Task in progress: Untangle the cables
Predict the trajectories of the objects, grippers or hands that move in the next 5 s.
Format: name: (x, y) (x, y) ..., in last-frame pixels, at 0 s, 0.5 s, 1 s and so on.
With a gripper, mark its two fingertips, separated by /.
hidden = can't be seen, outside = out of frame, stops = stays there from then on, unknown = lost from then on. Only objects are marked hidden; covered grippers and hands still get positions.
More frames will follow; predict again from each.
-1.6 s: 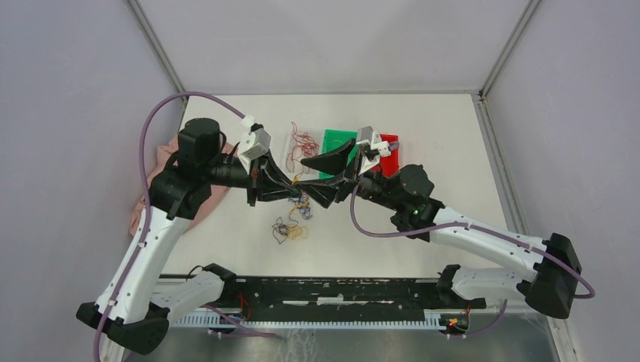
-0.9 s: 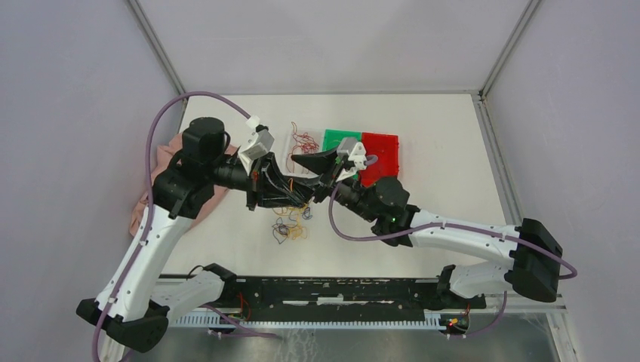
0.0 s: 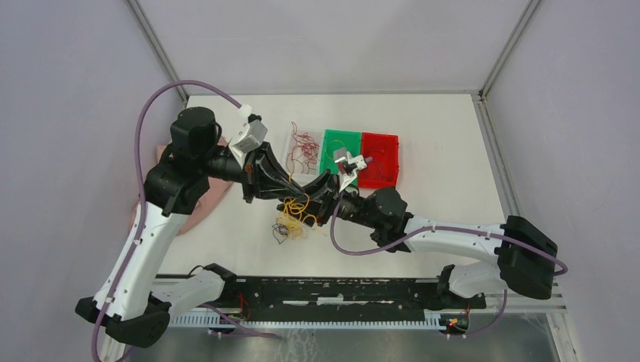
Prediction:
yellow cable: (296, 211) (300, 200) (304, 188) (318, 172) (335, 154) (337, 153) stops
yellow cable: (294, 232) (294, 232) (294, 232) (294, 232) (294, 232) (294, 232) (294, 232) (294, 232) (295, 223) (296, 213) (294, 202)
purple cable: (282, 229) (282, 229) (282, 229) (282, 229) (282, 229) (282, 229) (282, 229) (282, 229) (286, 225) (289, 220) (290, 215)
robot's left gripper: (304, 194)/(304, 194) (303, 181)/(303, 181) (306, 184)/(306, 184) (305, 182)/(305, 182) (289, 166)/(296, 197) (273, 175)/(286, 203) (262, 167)/(279, 193) (249, 183)/(264, 205) (249, 187)/(262, 209) (267, 206)/(273, 226) (281, 190)/(284, 213)
robot's right gripper: (278, 207)/(279, 199) (308, 211)/(310, 208) (310, 207)/(318, 179) (319, 179)/(319, 179) (345, 147)/(345, 147) (342, 138)/(342, 138) (329, 138)/(344, 129) (299, 230)/(307, 219) (296, 235)/(298, 234) (300, 227)/(300, 227) (294, 198)/(294, 198)

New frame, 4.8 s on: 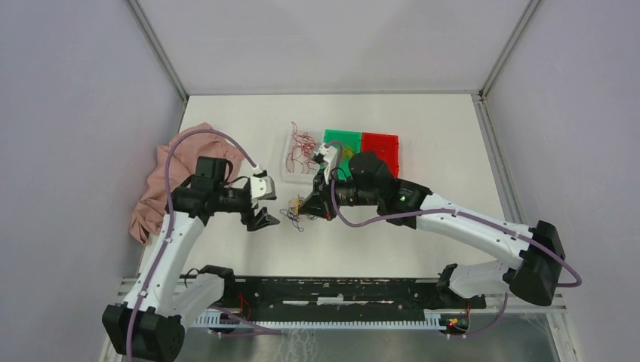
yellow cable: (297, 206) (287, 194) (278, 183) (274, 170) (274, 157) (268, 143) (268, 136) (308, 142) (344, 136) (358, 124) (368, 145)
purple cable: (303, 211) (300, 218) (296, 225) (295, 228) (296, 229) stops
purple cable: (292, 217) (286, 212) (280, 208) (278, 204) (280, 201) (282, 210) (285, 233) (276, 220) stops
robot's left gripper: (277, 199)/(280, 221) (289, 183)/(292, 206) (294, 191)/(294, 191) (297, 180)/(297, 180) (300, 170)/(300, 170) (298, 157)/(298, 157) (298, 144)/(298, 144) (327, 164)/(327, 164) (350, 138)/(350, 138) (361, 133)/(361, 134) (349, 144)/(351, 145)
robot's right gripper: (299, 209)/(299, 209) (278, 187)/(278, 187) (284, 192)/(290, 180) (290, 195)/(299, 175) (265, 180)/(269, 168) (268, 191)/(270, 186) (283, 212)/(292, 200) (332, 177)/(352, 165) (395, 171)/(420, 171) (397, 173)/(423, 173) (398, 177)/(425, 177)

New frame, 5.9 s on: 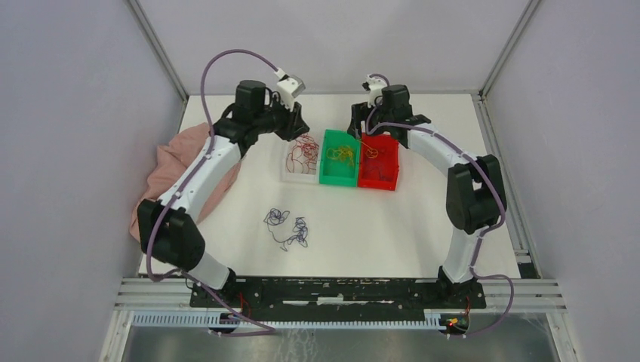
yellow cable: (368, 148) (366, 145) (364, 142) (362, 125) (353, 133) (341, 160) (339, 160) hidden (340, 158) (340, 158) hidden
robot's left gripper: (306, 126)/(310, 130) (292, 144)/(296, 148) (291, 149)/(294, 153) (289, 150)/(292, 154) (287, 149)/(292, 155) (283, 149)/(290, 157) (277, 145)/(289, 158) (251, 151)/(263, 162) (237, 163)/(250, 172) (242, 169)/(253, 180) (258, 183)/(260, 203)
robot's right gripper: (349, 131)/(366, 125) (345, 132)/(360, 125) (351, 119)/(351, 119) (364, 78)/(364, 78) (349, 95)/(349, 95) (341, 139)/(341, 139) (342, 152)/(353, 148) (292, 212)/(300, 199) (271, 238)/(278, 225) (275, 219)/(275, 219) (277, 203)/(277, 203)

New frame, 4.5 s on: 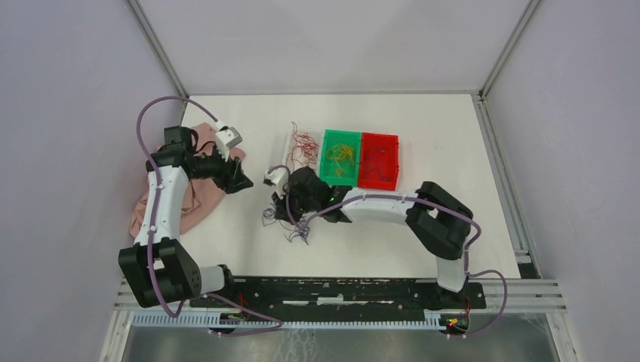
purple cable: (299, 231) (295, 232) (290, 222) (289, 223) (279, 216) (280, 223) (297, 256) stops
purple cable: (274, 216) (275, 214) (272, 214) (271, 203) (273, 182) (270, 155) (269, 126) (281, 161) (286, 168) (293, 166) (309, 163)
robot's left gripper: (244, 172)/(253, 184) (260, 182)/(262, 203) (277, 190)/(277, 209) (278, 193)/(278, 193) (278, 167)/(278, 167) (276, 131)/(276, 131) (265, 99)/(265, 99) (280, 142)/(280, 142) (286, 155)/(286, 155) (286, 159)/(286, 159) (275, 141)/(289, 172)
robot's right gripper: (276, 214)/(276, 214) (277, 204)/(277, 204) (275, 212)/(275, 212) (274, 213)/(274, 213) (260, 202)/(260, 200) (260, 213)/(261, 212) (281, 220)/(286, 215) (305, 172)/(316, 149) (287, 178)/(295, 151) (278, 163)/(278, 163) (314, 150)/(314, 150)

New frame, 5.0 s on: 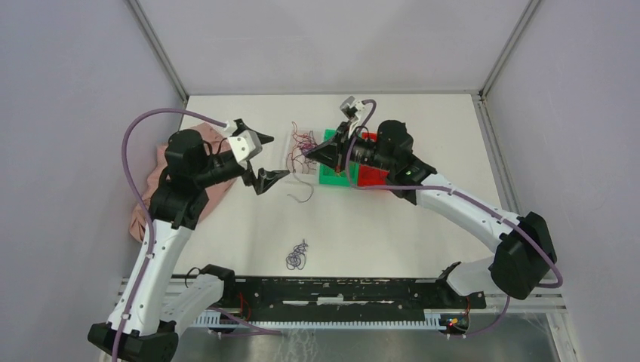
purple cable: (297, 256) (297, 256) (297, 256) (297, 256) (297, 256) (297, 255) (293, 234) (320, 177) (374, 161) (383, 163) (381, 163)
purple cable: (305, 166) (370, 122) (383, 137) (381, 156) (379, 162) (378, 163) (378, 163) hidden (378, 163) stops
robot's left gripper: (275, 140)/(289, 170) (271, 150)/(285, 180) (268, 153)/(282, 182) (267, 152)/(282, 182) (265, 151)/(281, 180) (262, 151)/(279, 179) (260, 154)/(277, 183) (269, 171)/(282, 201) (261, 165)/(280, 187) (249, 159)/(271, 176) (235, 185)/(258, 190)
robot's right gripper: (308, 152)/(308, 152) (369, 126)/(369, 126) (387, 132)/(387, 132) (380, 148)/(389, 146) (344, 161)/(357, 155) (301, 252)/(310, 240) (301, 229)/(301, 229) (331, 173)/(331, 173) (388, 157)/(390, 157) (389, 144)/(419, 143) (451, 172)/(479, 186)

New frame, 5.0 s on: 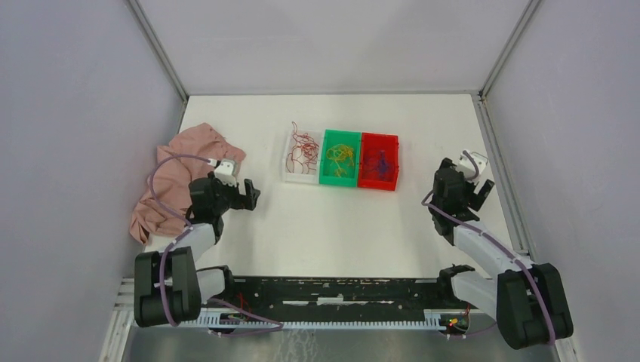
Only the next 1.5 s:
robot's left gripper: (236, 186)/(258, 191) (231, 175)/(255, 179) (233, 169)/(258, 172) (232, 170)/(257, 172)
robot's right gripper: (454, 174)/(481, 188) (434, 176)/(462, 183) (426, 172)/(453, 177) (425, 173)/(453, 177)

